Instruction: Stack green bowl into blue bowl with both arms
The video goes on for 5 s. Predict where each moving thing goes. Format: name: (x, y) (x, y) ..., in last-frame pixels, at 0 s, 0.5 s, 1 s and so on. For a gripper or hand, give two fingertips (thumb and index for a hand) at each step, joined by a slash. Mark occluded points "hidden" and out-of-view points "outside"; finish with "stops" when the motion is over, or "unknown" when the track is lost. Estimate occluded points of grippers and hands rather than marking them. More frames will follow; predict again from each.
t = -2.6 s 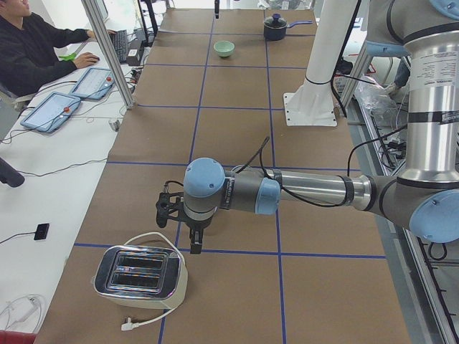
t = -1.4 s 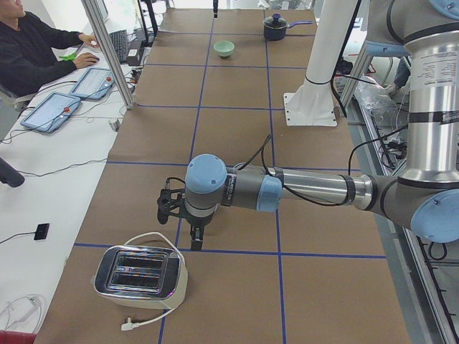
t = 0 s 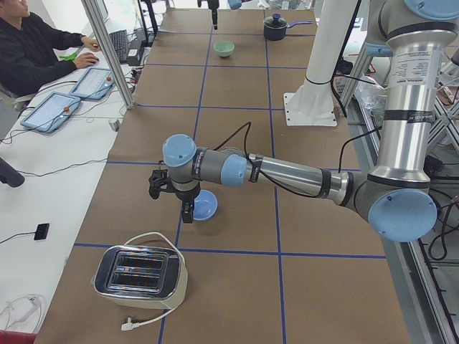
blue bowl: (202, 205) (202, 205) (202, 205) (202, 205) (202, 205) (202, 205) (202, 205) (202, 203) (203, 185) (204, 164) (207, 141)
reacher stick with green handle: (85, 43) (85, 43) (85, 42) (86, 40) (88, 38) (86, 33) (82, 28) (65, 20) (53, 22) (43, 25) (36, 35)
hand on the left: (92, 56)/(99, 58) (92, 56)/(99, 58) (90, 55)/(96, 57) (83, 51)/(89, 54) (76, 48)/(82, 51) (72, 49)/(77, 53) (69, 49)/(73, 52) (70, 49)/(75, 53) (73, 48)/(78, 51) stops
hand on the right: (93, 48)/(100, 49) (93, 48)/(100, 49) (91, 48)/(97, 49) (84, 47)/(90, 48) (79, 46)/(84, 47) (76, 41)/(81, 40) (73, 34)/(77, 31) (68, 31)/(71, 29) (72, 39)/(76, 39) (78, 49)/(83, 52) (77, 48)/(84, 52)
robot's left gripper: (190, 220)/(192, 196) (184, 224)/(188, 202) (185, 222)/(188, 201) (185, 227)/(189, 206) (189, 228)/(193, 208) (192, 230)/(197, 210) (195, 227)/(198, 214) (196, 219)/(196, 218) (198, 209)/(198, 208) (198, 180)/(198, 179) (201, 158)/(201, 157)
robot's right gripper: (215, 29)/(215, 24) (217, 36)/(217, 30) (218, 36)/(218, 30) (220, 38)/(220, 32) (221, 39)/(221, 33) (221, 39)/(221, 33) (221, 39)/(221, 33) (221, 39)/(221, 33) (221, 39)/(221, 33) (222, 40)/(222, 34) (223, 44)/(222, 38)

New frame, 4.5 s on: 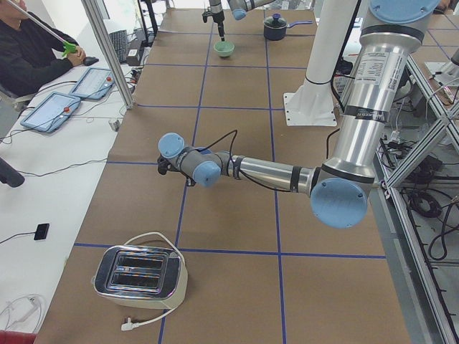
green bowl: (224, 49) (224, 49) (224, 49) (223, 49) (221, 49) (215, 48) (210, 48) (210, 49) (210, 49) (209, 49) (210, 53)
blue bowl: (204, 162) (207, 139) (211, 124) (214, 116) (217, 109) (220, 103) (223, 99) stops
reacher stick with green handle: (42, 26) (35, 36) (33, 40) stops
robot's left gripper: (198, 178)/(198, 177) (202, 156)/(202, 155) (209, 136)/(209, 135) (212, 132)/(212, 131) (216, 121)/(216, 121) (220, 113)/(220, 112) (223, 112)/(223, 111) (225, 112)/(225, 112) (225, 113)/(225, 112) (226, 114)/(226, 110) (223, 114)/(222, 101)
robot's right gripper: (222, 41)/(222, 35) (223, 44)/(222, 38) (223, 45)/(223, 41) (223, 45)/(223, 44) (219, 44)/(219, 44) (211, 42)/(211, 42) (210, 44)/(210, 43) (209, 44)/(210, 44) stops

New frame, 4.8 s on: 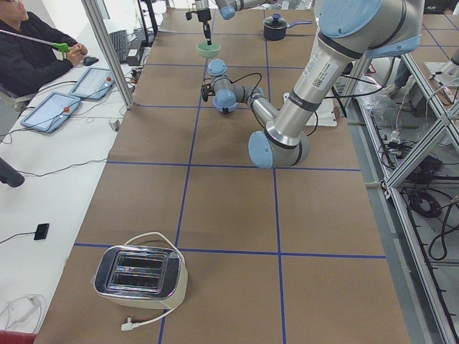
green bowl: (209, 49) (213, 60) (218, 70) (223, 81) (226, 87) (226, 91) (225, 94) (225, 97) stops
robot's left gripper: (226, 114)/(225, 103) (212, 121)/(211, 106) (198, 148)/(200, 131) (196, 168)/(201, 150) (201, 182)/(207, 164) (201, 191)/(209, 172) stops
robot's right gripper: (208, 45)/(208, 45) (210, 52)/(210, 52) (216, 63)/(216, 62) (223, 74)/(223, 74) (226, 80)/(226, 80) (225, 85)/(225, 85) (226, 88)/(226, 88) (225, 90)/(225, 89) (225, 90)/(225, 90) (224, 91)/(225, 87) (217, 84)/(218, 77)

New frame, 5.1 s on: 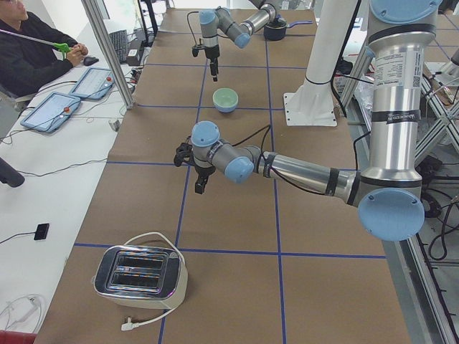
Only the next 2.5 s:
robot's left gripper: (201, 191)/(209, 172) (192, 201)/(201, 181) (177, 222)/(187, 198) (171, 238)/(181, 212) (178, 245)/(188, 219) (179, 245)/(189, 219)
robot's right gripper: (214, 81)/(215, 74) (197, 50)/(198, 45) (194, 25)/(193, 19) (202, 13)/(201, 8) (213, 10)/(213, 4) (220, 9)/(220, 4)

